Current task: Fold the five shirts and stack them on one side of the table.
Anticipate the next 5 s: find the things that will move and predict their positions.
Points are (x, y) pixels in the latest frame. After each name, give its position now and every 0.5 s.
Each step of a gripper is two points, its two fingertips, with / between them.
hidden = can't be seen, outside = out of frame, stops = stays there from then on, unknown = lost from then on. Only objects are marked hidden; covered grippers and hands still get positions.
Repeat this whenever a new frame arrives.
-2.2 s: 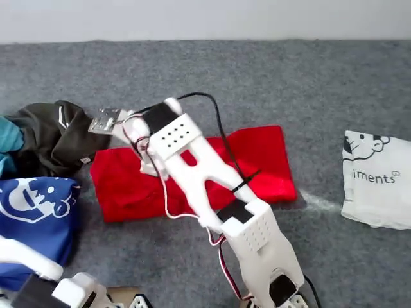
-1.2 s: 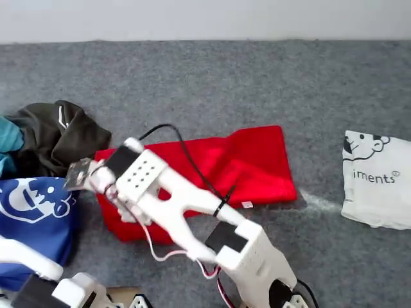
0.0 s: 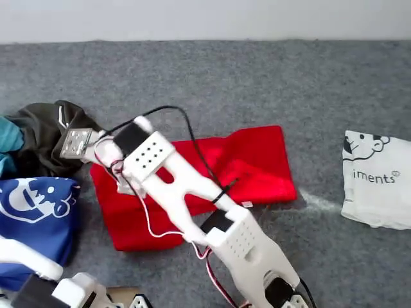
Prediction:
red shirt: (186, 184) (186, 184) (186, 184) (186, 184) (186, 184) (186, 184) (186, 184) (189, 181) (195, 173) stops
right gripper: (141, 191)/(153, 178) (156, 175)/(165, 164) (150, 177)/(159, 166) (139, 183)/(148, 172) (150, 199)/(159, 189) (153, 222)/(164, 207) (134, 249)/(137, 242) (143, 226)/(147, 220) (145, 192)/(149, 186) (150, 182)/(155, 175) (146, 176)/(153, 167)

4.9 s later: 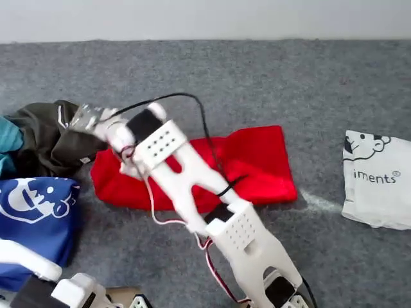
red shirt: (195, 172) (195, 172) (195, 172) (195, 172) (195, 172) (195, 173) (214, 174) (233, 173) (211, 172) (190, 173) (190, 174)
right gripper: (144, 176)/(152, 167) (152, 175)/(159, 167) (173, 166)/(182, 158) (245, 162)/(258, 155) (256, 161)/(269, 157) (260, 163)/(270, 161) (286, 164)/(292, 162) (292, 160)/(297, 157) (233, 158)/(238, 155) (182, 171)/(187, 166) (196, 165)/(204, 159)

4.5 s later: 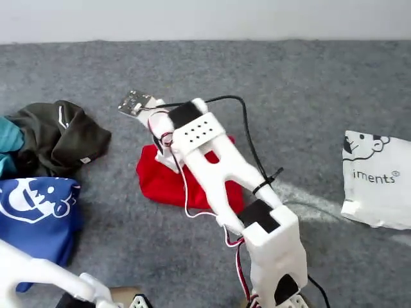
red shirt: (190, 173) (190, 174) (190, 174) (190, 175) (189, 175) (177, 183) (178, 186) (178, 186) (179, 186) (185, 185) (190, 182)
right gripper: (182, 171)/(187, 166) (196, 165)/(204, 159) (209, 159)/(220, 153) (201, 169)/(213, 162) (191, 173)/(200, 166) (150, 210)/(156, 204) (159, 193)/(168, 183) (161, 195)/(170, 185) (163, 191)/(171, 182) (220, 159)/(228, 155) (218, 156)/(227, 151)

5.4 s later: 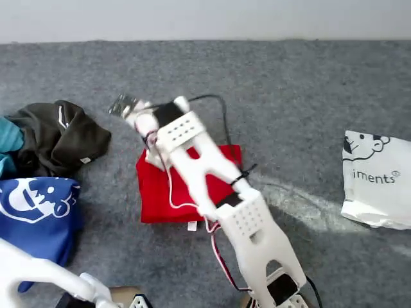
red shirt: (190, 182) (188, 181) (186, 180) (186, 180) (186, 180) (204, 178) (248, 156) stops
right gripper: (168, 171)/(175, 164) (173, 166)/(182, 159) (179, 160)/(189, 153) (198, 188)/(225, 177) (199, 200)/(224, 191) (225, 185)/(234, 182) (281, 155)/(286, 150) (265, 135)/(279, 129) (248, 138)/(278, 138) (249, 147)/(274, 153) (258, 152)/(272, 157)

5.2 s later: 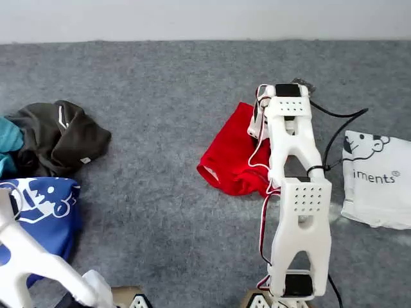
red shirt: (252, 155) (279, 158) (363, 148) (375, 165) (383, 180) stops
blue shirt with white print: (32, 230) (32, 230) (32, 230) (32, 230) (32, 230) (32, 230) (32, 230) (32, 230) (33, 230) (37, 232) (38, 208)
left gripper: (18, 212)/(1, 214) (18, 212)/(1, 214) (18, 212)/(1, 214) (21, 216)/(2, 217) (24, 219)/(3, 219) (25, 220)/(4, 220) (26, 221)/(4, 220) (40, 218)/(9, 217) (57, 221)/(19, 218) (83, 237)/(42, 230) (59, 202)/(51, 201)
right gripper: (265, 153)/(272, 156) (289, 152)/(296, 153) (365, 141)/(372, 142) (386, 161)/(393, 163) (403, 177)/(409, 180) outside outside outside outside (358, 223)/(369, 219) (354, 223)/(364, 219)

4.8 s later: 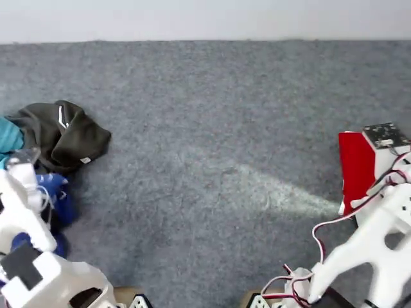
blue shirt with white print: (30, 225) (51, 183) (121, 176) (127, 177) (130, 177) (129, 177) (128, 176) (127, 175) (132, 172) (166, 178) (181, 189)
left gripper: (55, 226)/(47, 225) (64, 166)/(57, 166) (158, 162)/(151, 158) (158, 140)/(137, 134) (128, 136)/(95, 135) (96, 147)/(66, 150) (77, 160)/(58, 163) (58, 173)/(50, 176) (54, 175)/(49, 177) (105, 174)/(99, 173) (131, 177)/(125, 174)
right gripper: (356, 224)/(366, 220) (351, 222)/(362, 218) (351, 221)/(361, 218) (330, 213)/(344, 207) (280, 206)/(302, 195) (243, 203)/(264, 191) (226, 202)/(241, 193) (210, 201)/(218, 195) (234, 168)/(239, 162) (282, 152)/(286, 145) (299, 181)/(303, 174)

